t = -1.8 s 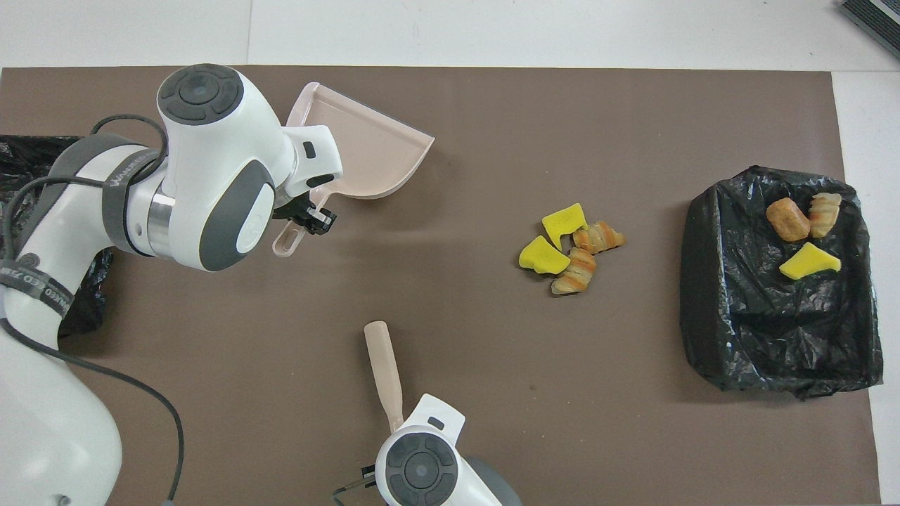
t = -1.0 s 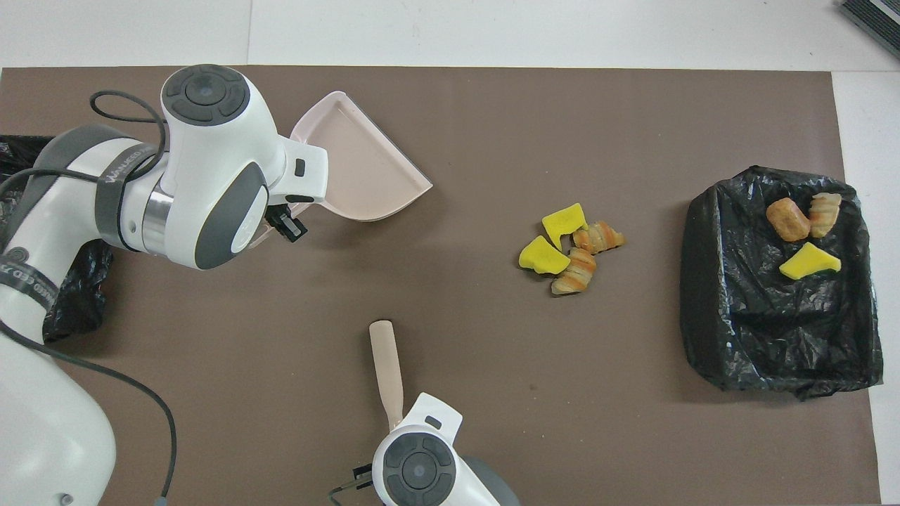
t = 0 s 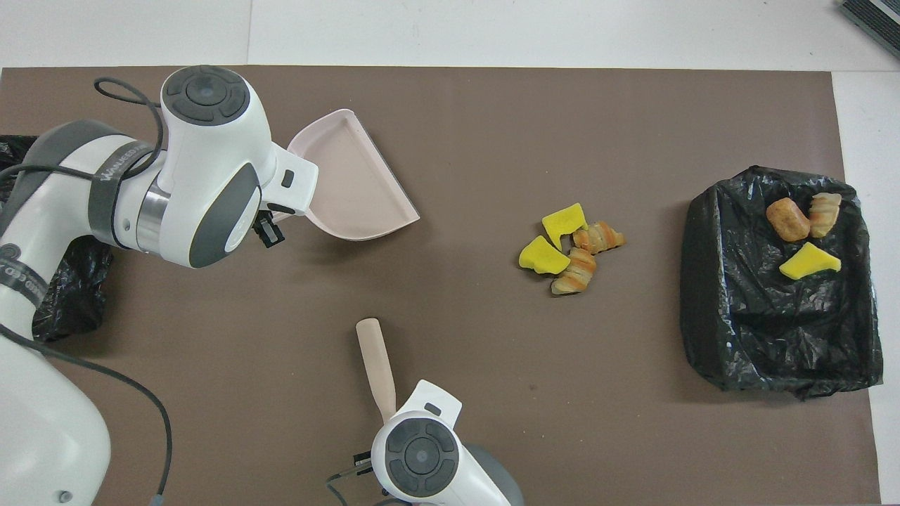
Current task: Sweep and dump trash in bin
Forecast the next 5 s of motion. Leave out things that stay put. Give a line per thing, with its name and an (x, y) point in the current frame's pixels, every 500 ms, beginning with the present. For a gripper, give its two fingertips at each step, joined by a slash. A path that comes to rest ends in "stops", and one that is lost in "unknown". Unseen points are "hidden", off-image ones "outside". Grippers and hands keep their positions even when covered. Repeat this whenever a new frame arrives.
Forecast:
pale pink dustpan: (345, 183) (345, 189) (352, 199) (382, 237) (391, 257) (391, 261) (394, 267) (402, 275) (403, 274) (404, 275) (403, 304)
beige hand brush: (384, 396) (382, 390) (450, 357) (576, 296) (629, 257) (620, 255) (570, 274) (514, 298) (473, 313) (512, 318) (563, 352)
yellow sponge piece: (564, 221) (564, 221) (564, 221) (564, 221) (564, 221) (566, 218) (527, 233) (474, 254) (430, 263) (408, 263) (403, 287)
yellow sponge piece: (543, 257) (543, 257) (543, 257) (543, 257) (543, 257) (543, 257) (513, 282) (484, 323) hidden (485, 356) (485, 356)
small striped croissant: (599, 238) (599, 238) (599, 238) (599, 238) (599, 238) (590, 239) (545, 256) (487, 278) (439, 289) (415, 292) (409, 320)
small striped croissant: (574, 273) (574, 273) (574, 273) (574, 273) (574, 273) (574, 273) (546, 290) (512, 313) hidden (522, 329) (522, 329)
robot's left gripper: (263, 229)/(254, 214) (261, 232)/(253, 217) (263, 233)/(257, 217) (300, 263)/(296, 246) (307, 281)/(304, 263) (306, 287)/(302, 270) (311, 297)/(307, 280) (317, 307)/(313, 289) (326, 306)/(322, 289) (330, 303)/(327, 285) (303, 307)/(302, 289)
robot's right gripper: (404, 448)/(388, 453) (400, 443)/(384, 448) (470, 418)/(453, 422) (601, 355)/(584, 357) (654, 303)/(637, 305) (645, 301)/(630, 304) (583, 326)/(568, 328) (526, 357)/(511, 358) (467, 376)/(452, 373) (492, 366)/(476, 362) (558, 409)/(540, 405)

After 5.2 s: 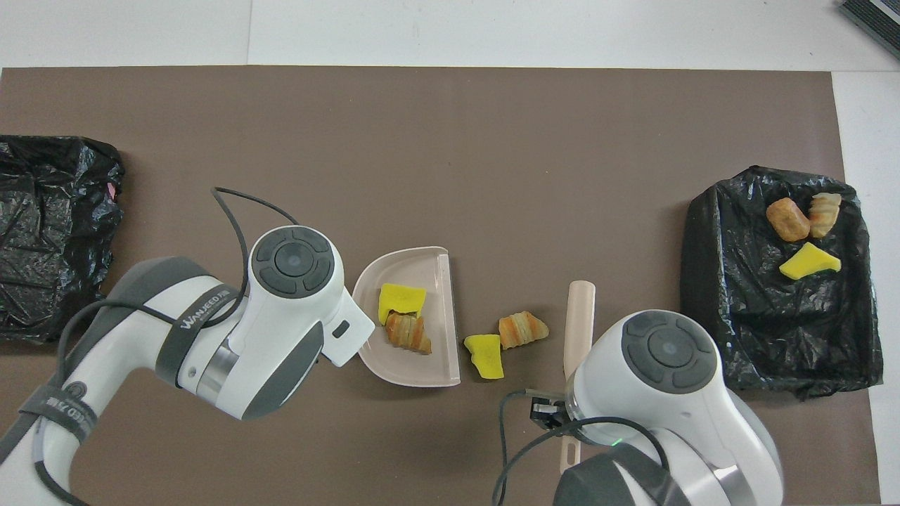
pale pink dustpan: (402, 318) (398, 350) (408, 348) (415, 346) (419, 339) (408, 308) (363, 257) (301, 212) (197, 204) (102, 217) (23, 234)
beige hand brush: (575, 368) (578, 384) (566, 381) (534, 391) (490, 402) (479, 388) (483, 387) (455, 428) (464, 425) stops
yellow sponge piece: (402, 299) (398, 333) (408, 331) (415, 327) (413, 315) (395, 282) (350, 233) (291, 187) (193, 176) (94, 187) (25, 195)
yellow sponge piece: (485, 356) (485, 356) (485, 356) (472, 362) (444, 369) (419, 344) (375, 295) (315, 254) (212, 252) (109, 266) (39, 274)
small striped croissant: (408, 333) (405, 363) (415, 360) (420, 359) (410, 354) (388, 324) (342, 276) (282, 234) (180, 227) (78, 237) (7, 242)
small striped croissant: (522, 329) (522, 329) (520, 329) (501, 336) (462, 339) (428, 313) (390, 263) (334, 219) (235, 214) (133, 226) (40, 242)
robot's left gripper: (309, 329)/(309, 311) (309, 367)/(308, 349) (319, 367)/(317, 349) (331, 365)/(330, 347) (335, 359)/(333, 342) (330, 336)/(328, 319) (275, 273)/(273, 256) (198, 236)/(196, 217) (80, 226)/(81, 206) outside outside
robot's right gripper: (574, 428)/(556, 425) (590, 447)/(573, 447) (585, 437)/(568, 438) (547, 447)/(531, 448) (488, 464)/(473, 463) (471, 450)/(455, 447) (504, 441)/(486, 441) (467, 497)/(450, 498) (470, 487)/(453, 486) (474, 490)/(458, 490) (477, 486)/(461, 486)

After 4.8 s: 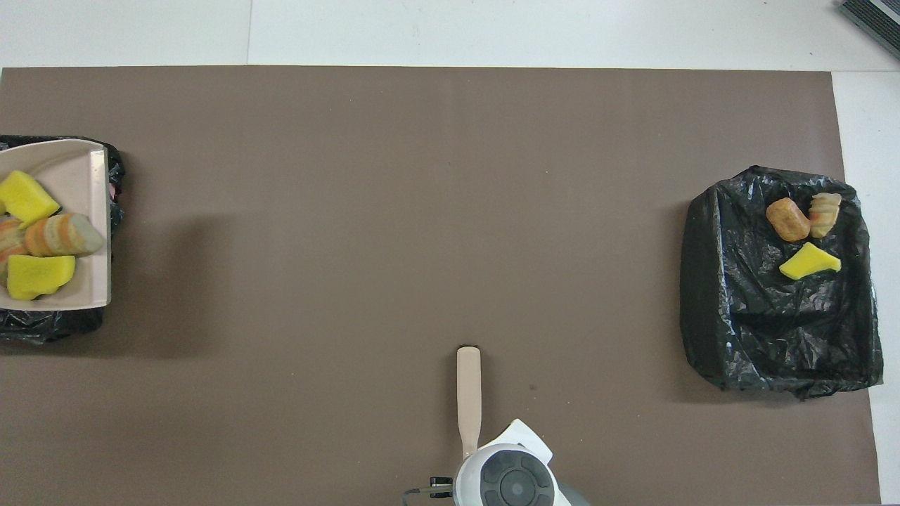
pale pink dustpan: (35, 225) (4, 249) hidden hidden hidden (11, 208) (65, 197) (158, 180) (249, 167) (348, 174) (400, 183)
yellow sponge piece: (25, 195) hidden (13, 222) (7, 230) (7, 231) hidden hidden hidden hidden (7, 231) (7, 231)
yellow sponge piece: (39, 274) hidden (22, 308) (22, 306) (24, 306) (24, 306) (24, 306) (24, 306) hidden (24, 306) (24, 306)
small striped croissant: (7, 242) hidden (15, 267) (40, 273) (37, 267) (37, 267) (37, 267) (37, 267) hidden (37, 267) (37, 267)
small striped croissant: (63, 235) (4, 253) (36, 235) (58, 213) (58, 212) (58, 212) hidden hidden hidden (58, 212) (58, 212)
robot's left gripper: outside outside outside outside outside outside outside (72, 247)/(58, 230) (205, 255)/(187, 246) (347, 263)/(329, 259) (416, 259)/(398, 259)
robot's right gripper: (476, 487)/(460, 487) (485, 484)/(456, 486) (489, 463)/(435, 464) (548, 366)/(494, 365) (607, 303)/(549, 304) (688, 256)/(625, 251) (806, 245)/(735, 238) outside/(850, 259) outside/(872, 268) outside/(872, 278) outside/(877, 279)

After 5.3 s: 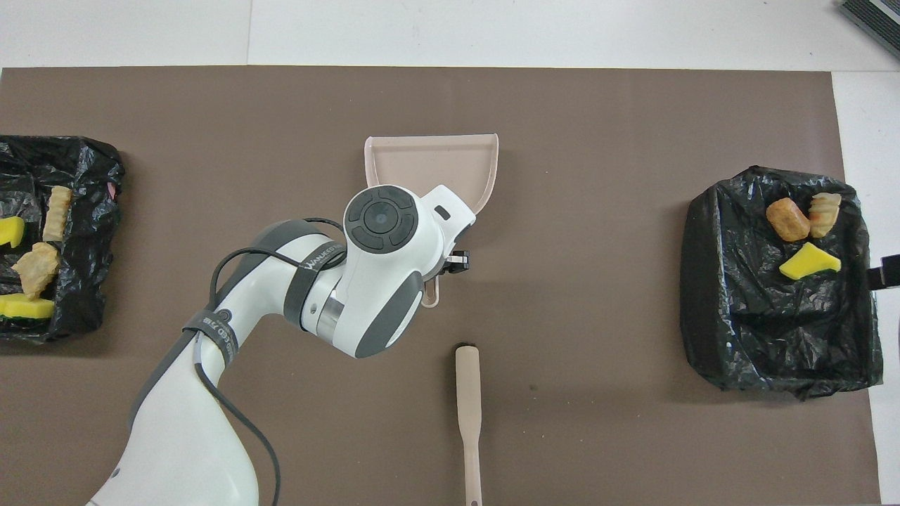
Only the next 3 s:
robot's left gripper: (440, 266)/(422, 266) (445, 261)/(413, 262) (400, 222)/(344, 229) (273, 188)/(213, 192) (157, 219)/(91, 212) (104, 250)/(28, 243) (95, 251)/(18, 245)
robot's right gripper: outside/(875, 279) outside/(871, 284) outside/(852, 289) outside/(858, 284) stops

